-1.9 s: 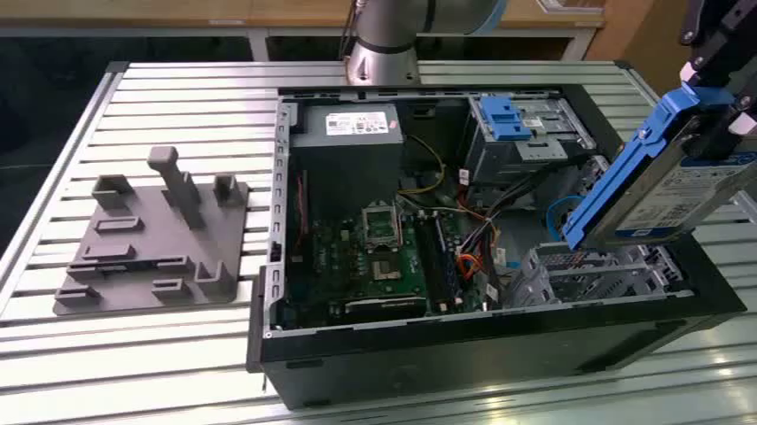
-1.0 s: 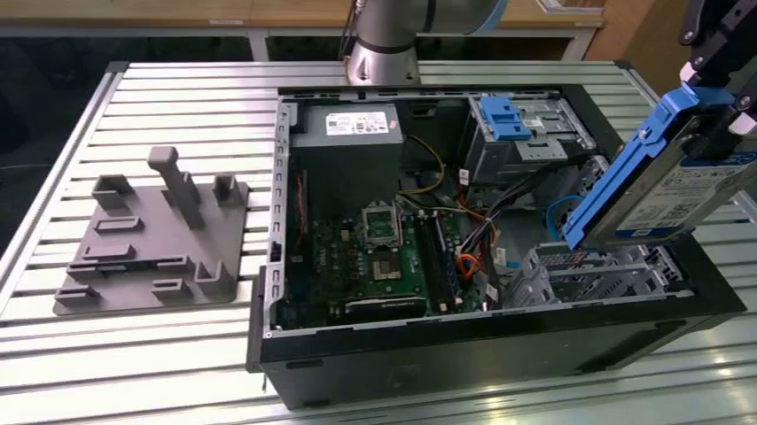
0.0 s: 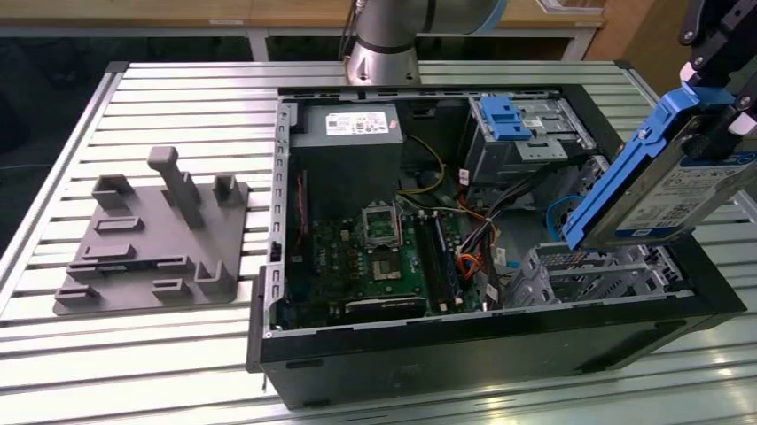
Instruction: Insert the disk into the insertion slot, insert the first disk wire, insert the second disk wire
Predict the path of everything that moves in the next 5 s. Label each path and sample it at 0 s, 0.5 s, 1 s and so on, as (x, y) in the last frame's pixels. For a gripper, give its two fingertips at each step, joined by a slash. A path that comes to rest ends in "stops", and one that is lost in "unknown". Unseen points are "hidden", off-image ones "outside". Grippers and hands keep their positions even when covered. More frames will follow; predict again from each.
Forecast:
hard disk in blue caddy: (683, 172) (680, 166) (675, 158) (669, 150) (669, 150) (669, 151) (668, 152) (667, 153) stops
gripper: (674, 121)/(698, 148) (670, 117)/(693, 144) (663, 108)/(684, 135) (660, 104)/(679, 132) (659, 104)/(679, 132) (658, 105)/(678, 133) (657, 107)/(676, 135) stops

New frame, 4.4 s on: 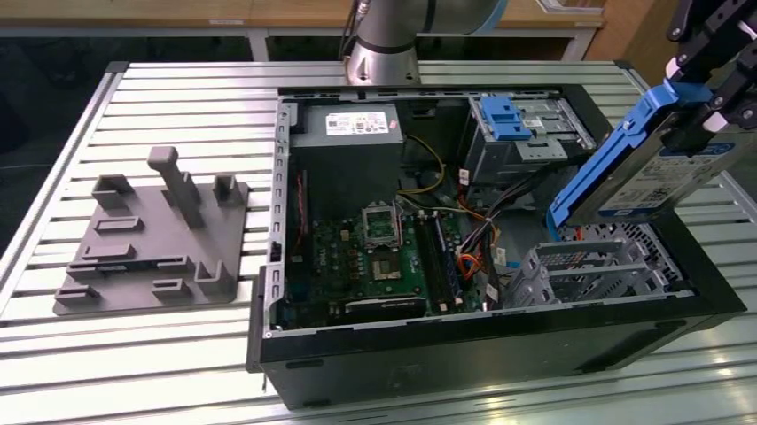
hard disk in blue caddy: (666, 156) (665, 157) (664, 158) (664, 160) (664, 161) (663, 163) (662, 164) (662, 166) stops
gripper: (657, 113)/(676, 140) (656, 113)/(675, 141) (655, 114)/(674, 142) (653, 116)/(673, 143) (653, 118)/(672, 145) (652, 119)/(672, 147) (653, 121)/(672, 148) (652, 123)/(671, 150) (651, 125)/(670, 152) stops

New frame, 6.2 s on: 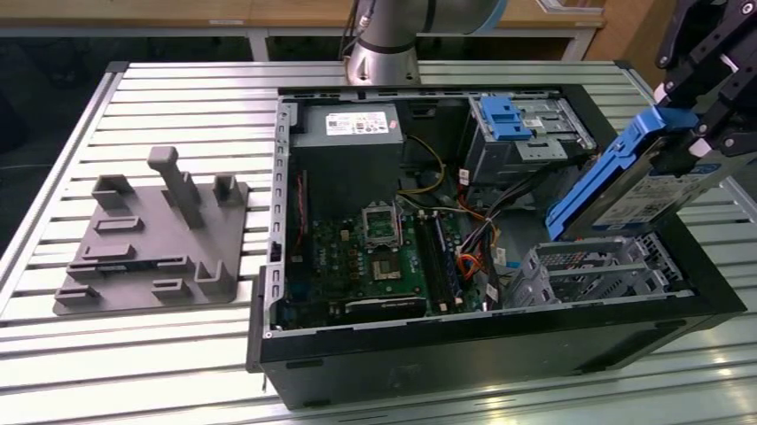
hard disk in blue caddy: (658, 175) (657, 177) (656, 179) (656, 180) (655, 182) (654, 184) (654, 186) (653, 188) stops
gripper: (647, 135)/(664, 163) (646, 137)/(663, 165) (645, 139)/(663, 166) (645, 141)/(662, 168) (644, 143)/(661, 171) (643, 146)/(660, 174) (642, 148)/(659, 175) (641, 149)/(658, 177) (641, 152)/(658, 179) stops

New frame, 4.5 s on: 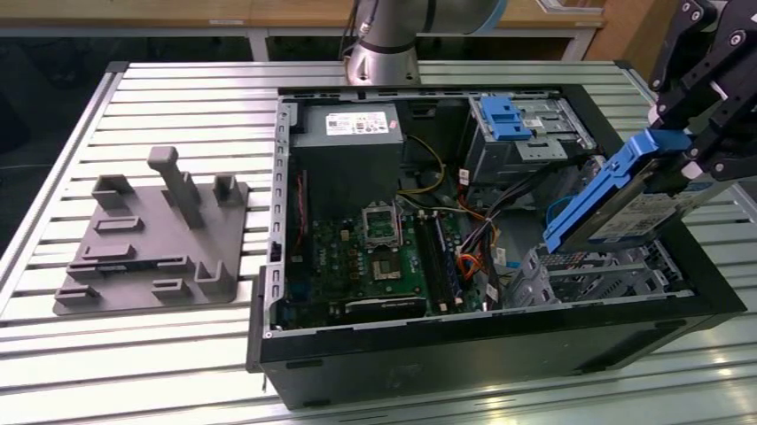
hard disk in blue caddy: (652, 192) (652, 194) (651, 196) (651, 197) (650, 199) (649, 201) (648, 203) (647, 204) (646, 206) stops
gripper: (641, 154)/(658, 182) (641, 157)/(658, 185) (641, 159)/(658, 187) (640, 161)/(657, 190) (638, 164)/(655, 192) (637, 166)/(654, 194) (636, 168)/(653, 196) (635, 170)/(652, 198) (634, 172)/(650, 200) (632, 175)/(648, 203) (630, 178)/(646, 206)

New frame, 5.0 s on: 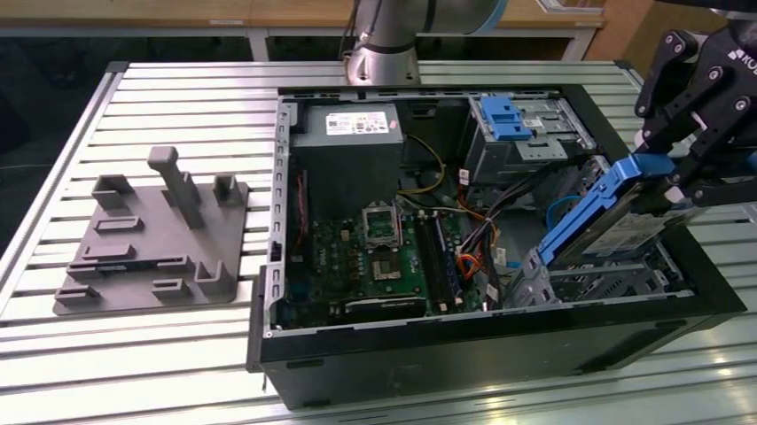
hard disk in blue caddy: (642, 209) (643, 209) (644, 209) (646, 209) (643, 212) (641, 214) (638, 218) (633, 222) (623, 230) (599, 252) (567, 283)
gripper: (630, 178)/(646, 206) (630, 177)/(646, 205) (633, 174)/(650, 202) (637, 175)/(653, 203) (635, 179)/(651, 207) (632, 184)/(647, 212) (627, 191)/(642, 219) (623, 198)/(637, 225) (621, 200)/(636, 228) (618, 191)/(641, 235) (618, 190)/(643, 237)

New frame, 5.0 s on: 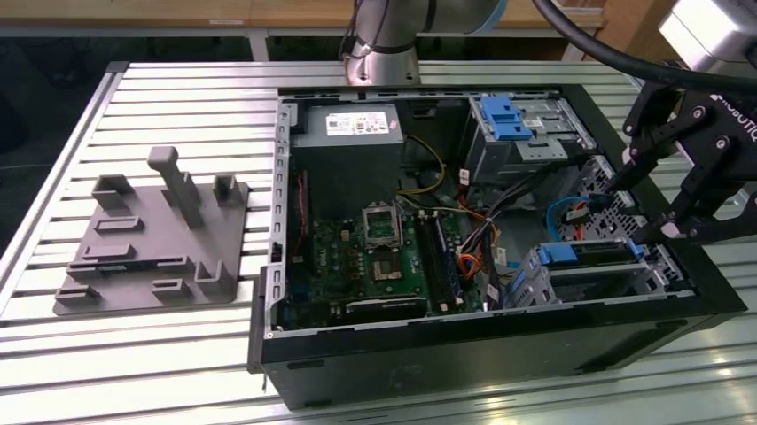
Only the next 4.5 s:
gripper: (618, 190)/(643, 237) (618, 190)/(643, 237) (618, 190)/(643, 237) (617, 190)/(642, 237) (622, 191)/(646, 238) (620, 189)/(644, 234) (611, 178)/(634, 221) (601, 165)/(623, 204) (601, 164)/(624, 201) (609, 168)/(633, 204)

